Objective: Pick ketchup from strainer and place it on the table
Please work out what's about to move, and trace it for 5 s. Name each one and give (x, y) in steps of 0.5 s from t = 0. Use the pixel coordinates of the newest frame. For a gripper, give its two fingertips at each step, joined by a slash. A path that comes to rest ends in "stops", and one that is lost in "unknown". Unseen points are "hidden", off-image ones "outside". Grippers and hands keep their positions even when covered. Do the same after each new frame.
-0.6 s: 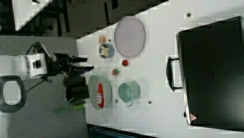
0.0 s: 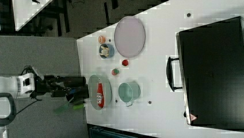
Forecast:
red ketchup bottle: (100, 95) (100, 95) (100, 95) (100, 95) (100, 95) (100, 93) (96, 91) (84, 90) (87, 81) (105, 64) (131, 68)
black robot gripper: (74, 79)/(78, 90) (77, 87)/(80, 95) (80, 95)/(83, 99) (87, 99)/(89, 102) (98, 99)/(100, 101) (102, 98)/(104, 99) (98, 96)/(100, 98) (87, 95)/(89, 97) (89, 87)/(92, 89) (106, 72)/(110, 74) (132, 77)/(135, 80)

